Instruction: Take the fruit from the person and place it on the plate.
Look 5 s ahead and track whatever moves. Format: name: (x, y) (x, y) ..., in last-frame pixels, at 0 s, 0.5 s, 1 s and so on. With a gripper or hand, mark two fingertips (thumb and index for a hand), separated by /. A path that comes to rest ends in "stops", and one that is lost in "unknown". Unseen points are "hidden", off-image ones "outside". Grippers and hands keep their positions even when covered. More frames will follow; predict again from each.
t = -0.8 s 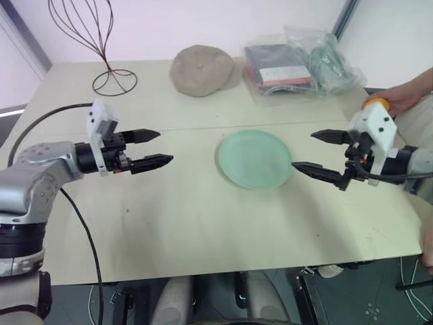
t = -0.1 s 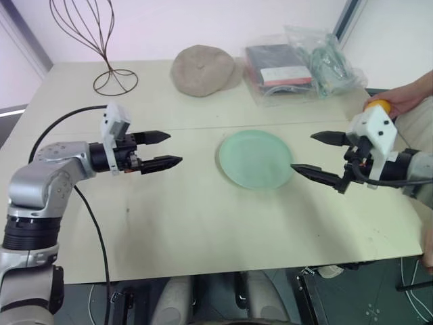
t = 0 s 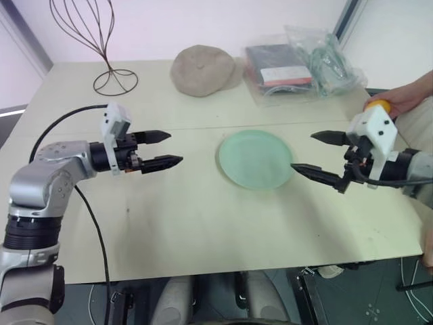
yellow mango: (377, 114) (291, 95) (206, 76) (167, 86) (159, 95) (157, 95) (161, 98) (183, 110) (215, 127) (247, 144) (261, 157)
left gripper: (172, 135)/(183, 158) (172, 133)/(185, 156) (173, 130)/(186, 153) (166, 119)/(179, 131) (154, 106)/(167, 104) (161, 103)/(172, 102) (165, 104)/(175, 106) (185, 114)/(194, 121) (215, 128)/(222, 139) (245, 141)/(250, 158) (239, 119)/(248, 140)
hand on the left: (386, 119)/(364, 108) (290, 91)/(276, 83) (193, 63)/(188, 59) (151, 76)/(146, 69) (144, 87)/(138, 79) (143, 87)/(138, 80) (206, 86)/(200, 76) (271, 91)/(265, 82) (309, 103)/(304, 96) (346, 114)/(342, 111) (352, 116)/(348, 113)

